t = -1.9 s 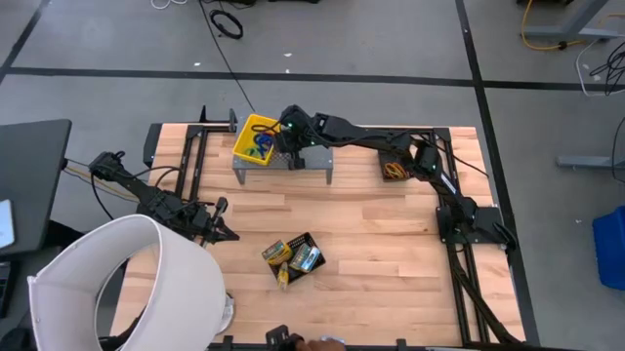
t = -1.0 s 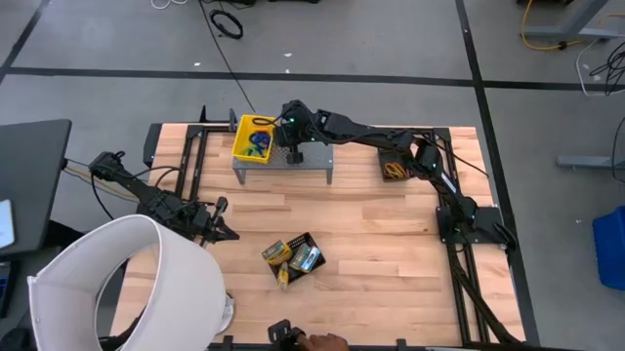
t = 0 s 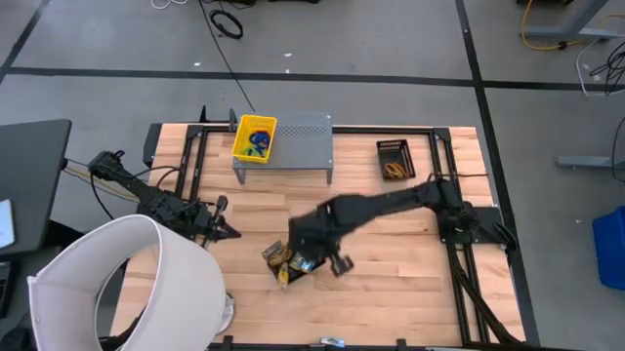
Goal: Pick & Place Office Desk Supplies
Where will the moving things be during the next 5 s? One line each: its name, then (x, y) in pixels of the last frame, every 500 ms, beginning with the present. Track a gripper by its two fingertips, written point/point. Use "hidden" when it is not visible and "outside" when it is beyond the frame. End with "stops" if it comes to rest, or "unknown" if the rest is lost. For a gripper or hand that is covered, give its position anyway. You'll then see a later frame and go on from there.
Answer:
black basket with small boxes: (294, 258) (293, 257) (292, 253) (291, 249) (290, 246) (290, 246) (290, 245) (290, 245) (291, 245) (293, 243) (300, 236)
robot's right gripper: (320, 250)/(320, 250) (316, 277)/(316, 277) (315, 250)/(315, 250) (320, 243)/(320, 243) (288, 290)/(288, 290) (293, 283)/(293, 283) (298, 267)/(298, 267) (296, 278)/(296, 275) (289, 283)/(287, 269) (292, 276)/(291, 267) (302, 271)/(302, 270)

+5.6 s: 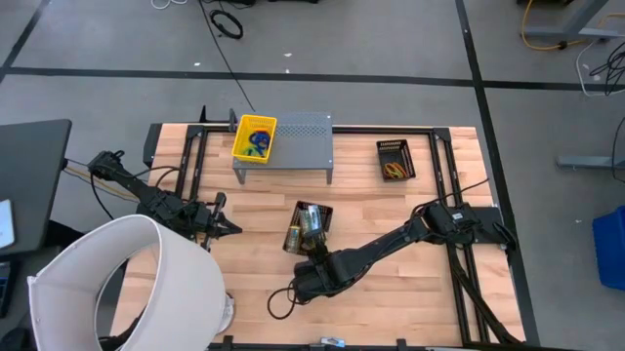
black basket with small boxes: (308, 228) (304, 205) (300, 182) (296, 159) (293, 144) (291, 139) stops
robot's right gripper: (312, 254)/(312, 254) (309, 233)/(309, 232) (303, 200)/(303, 199) (300, 176)/(299, 175) (299, 165)/(299, 164) (298, 159)/(297, 159) (298, 161)/(296, 158) (299, 164)/(295, 154) (293, 169)/(289, 160) (275, 165)/(272, 155) (316, 193)/(313, 183)

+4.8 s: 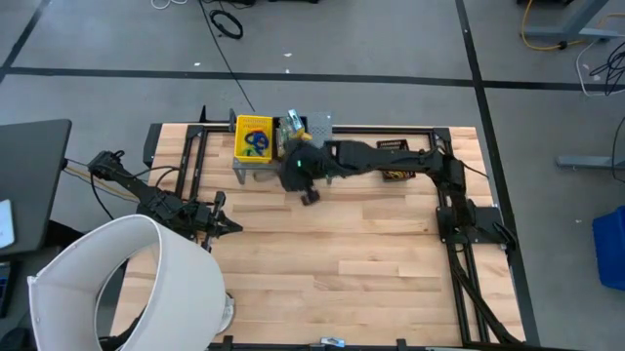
black basket with rubber bands: (395, 160) (395, 160) (395, 160) (395, 160) (395, 160) (395, 160) (395, 160) (396, 163) (384, 161) (356, 143) (334, 138)
robot's right gripper: (283, 178)/(279, 167) (347, 203)/(345, 193) (322, 242)/(320, 234) (339, 212)/(341, 205) (377, 189)/(381, 180) (388, 183)/(392, 172) (392, 188)/(393, 176) (392, 185)/(392, 182) (379, 185)/(379, 185) (355, 171)/(355, 171) (337, 164)/(337, 164)

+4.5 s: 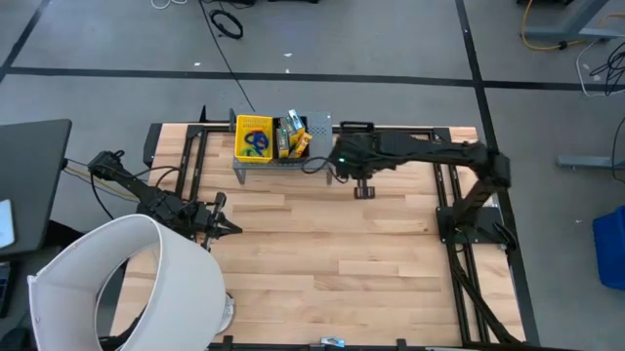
black basket with rubber bands: (356, 143) (334, 138) (328, 139) (326, 141) (326, 142) (326, 141) (323, 141) stops
robot's right gripper: (355, 171)/(355, 171) (337, 164)/(337, 164) (331, 164)/(331, 164) (328, 167)/(328, 166) (328, 169)/(327, 165) (320, 167)/(317, 158) (312, 164)/(309, 155) (309, 164)/(306, 155) (311, 165)/(308, 156) (308, 163)/(305, 153) (291, 172)/(290, 159)

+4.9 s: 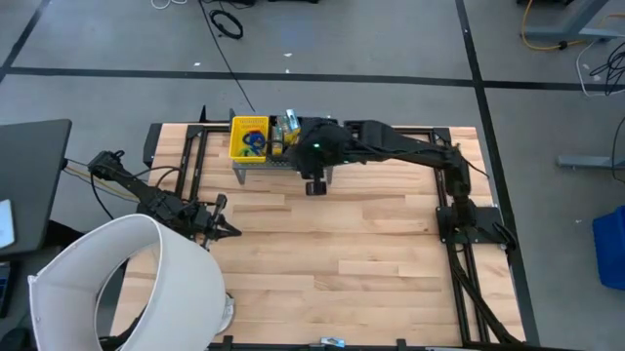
robot's left gripper: (242, 234)/(242, 234) (240, 236)/(240, 236) (240, 235)/(240, 236) (240, 226)/(240, 227) (250, 213)/(250, 214) (252, 206)/(252, 206) (252, 205)/(252, 205) (251, 210)/(251, 211) (253, 201)/(253, 202) (252, 207)/(252, 207) (253, 200)/(253, 201)
robot's right gripper: (294, 167)/(293, 155) (311, 228)/(301, 214) (320, 260)/(313, 247) (367, 239)/(362, 226) (381, 231)/(377, 219) (389, 227)/(385, 216) (386, 224)/(383, 212) (382, 214)/(383, 205) (391, 228)/(386, 217) (391, 233)/(386, 222) (390, 234)/(385, 224)

